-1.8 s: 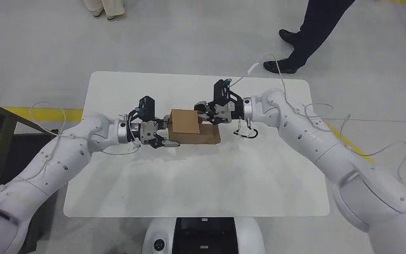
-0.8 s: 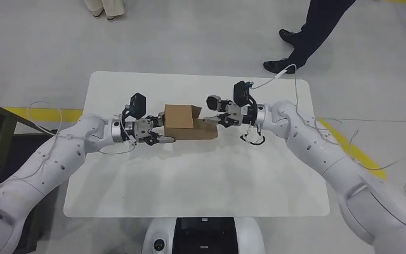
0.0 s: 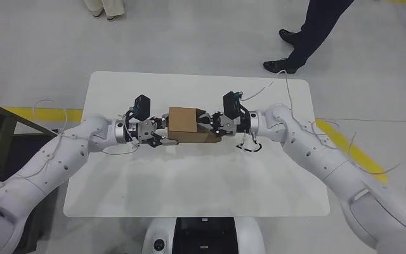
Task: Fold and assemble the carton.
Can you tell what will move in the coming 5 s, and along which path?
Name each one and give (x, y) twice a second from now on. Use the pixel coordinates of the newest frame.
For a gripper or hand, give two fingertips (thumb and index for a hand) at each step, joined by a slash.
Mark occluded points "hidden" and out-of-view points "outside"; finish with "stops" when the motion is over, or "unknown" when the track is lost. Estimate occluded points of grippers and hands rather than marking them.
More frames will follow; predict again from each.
robot's left gripper: (176, 119)/(177, 144) (182, 122)/(182, 148) (184, 123)/(183, 149) (183, 122)/(183, 148) (183, 122)/(182, 148) (179, 118)/(178, 155) (182, 117)/(179, 156) (178, 111)/(175, 153) (157, 101)/(157, 143) (158, 95)/(163, 135) (161, 94)/(169, 131)
robot's right gripper: (196, 125)/(196, 125) (188, 129)/(188, 129) (183, 131)/(183, 131) (179, 132)/(179, 132) (179, 131)/(179, 130) (177, 133)/(177, 133) (175, 130)/(175, 129) (177, 126)/(177, 126) (180, 125)/(180, 125) (177, 131)/(177, 131) (175, 131)/(175, 131)

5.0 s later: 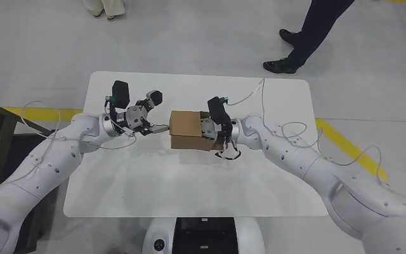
robot's left gripper: (161, 94)/(169, 131) (164, 94)/(171, 131) (159, 97)/(165, 134) (163, 96)/(169, 134) (157, 98)/(164, 134) (170, 113)/(173, 155) (171, 112)/(173, 154) (178, 115)/(178, 155) (184, 120)/(183, 149) (179, 114)/(178, 154) (178, 116)/(176, 158)

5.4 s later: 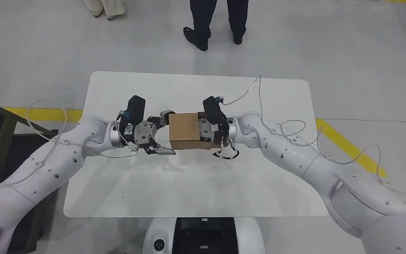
brown cardboard carton: (191, 131) (190, 131) (190, 131) (191, 127) (189, 128) (189, 126) (191, 122) (192, 119) (188, 119) stops
robot's left gripper: (176, 114)/(174, 156) (178, 115)/(177, 156) (180, 118)/(179, 150) (177, 117)/(177, 147) (174, 111)/(173, 152) (177, 110)/(175, 151) (177, 108)/(176, 147) (171, 106)/(172, 144) (175, 104)/(176, 143) (179, 109)/(181, 133) (176, 108)/(178, 132)
robot's right gripper: (171, 132)/(171, 132) (170, 133)/(170, 133) (171, 131)/(171, 131) (173, 132)/(173, 121) (171, 128)/(171, 128) (170, 127)/(170, 127) (171, 124)/(171, 124) (173, 118)/(173, 118) (170, 119)/(170, 119) (169, 118)/(169, 118) (173, 119)/(174, 107)

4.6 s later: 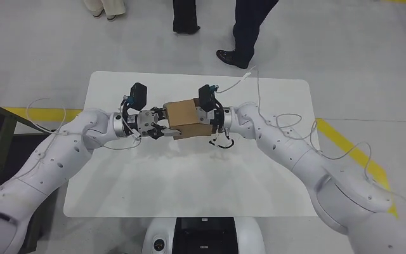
brown cardboard carton: (188, 119) (186, 117) (180, 114) (176, 113) (173, 111) (180, 114) (181, 117) (181, 119) (185, 121) stops
human hand on the left: outside outside outside outside outside (214, 2)/(215, 10) (218, 2)/(219, 10) (218, 0)/(221, 2) (215, 0)/(218, 4) (215, 2)/(217, 10) (216, 2)/(218, 10)
robot's left gripper: (179, 109)/(181, 133) (175, 108)/(177, 132) (169, 107)/(172, 131) (163, 105)/(167, 129) (161, 103)/(165, 127) (167, 106)/(170, 131) (171, 109)/(173, 134) (171, 110)/(174, 135) (171, 111)/(174, 137) (174, 116)/(176, 141) (171, 113)/(173, 139)
robot's right gripper: (169, 118)/(169, 118) (175, 118)/(177, 105) (190, 105)/(193, 92) (198, 105)/(198, 105) (198, 116)/(198, 116) (195, 119)/(195, 119) (190, 120)/(190, 120) (190, 118)/(190, 118) (200, 104)/(200, 103) (197, 98)/(197, 98) (192, 105)/(192, 105)

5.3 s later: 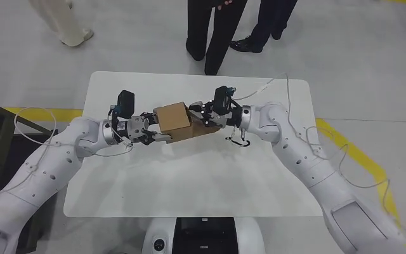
robot's right gripper: (188, 111)/(188, 111) (185, 111)/(185, 111) (205, 103)/(205, 103) (221, 105)/(221, 105) (217, 123)/(225, 116) (224, 119)/(226, 117) (233, 115)/(225, 133) (222, 121)/(221, 134) (215, 125)/(213, 136) (208, 123)/(207, 131) (209, 118)/(210, 126)

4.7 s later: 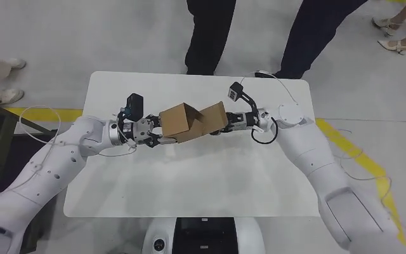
human hand on the left: outside outside outside outside (281, 6)/(275, 11) (304, 14)/(298, 18) (351, 49)/(342, 54) outside outside outside outside
human hand on the right: outside outside outside outside (289, 6)/(281, 4) (321, 9)/(315, 6) (375, 42)/(365, 35) outside outside outside outside
robot's left gripper: (175, 116)/(177, 142) (174, 116)/(177, 141) (172, 116)/(174, 140) (173, 116)/(177, 139) (174, 117)/(178, 140) (175, 117)/(179, 140) (172, 114)/(177, 143) (174, 110)/(178, 148) (176, 109)/(179, 149) stops
robot's right gripper: (208, 120)/(208, 128) (213, 115)/(213, 124) (221, 110)/(218, 120) (214, 113)/(213, 120) (210, 112)/(211, 115) (208, 115)/(210, 117) (211, 114)/(211, 114) (211, 116)/(211, 116) (208, 116)/(208, 117) (206, 114)/(206, 115) (205, 113)/(205, 113)

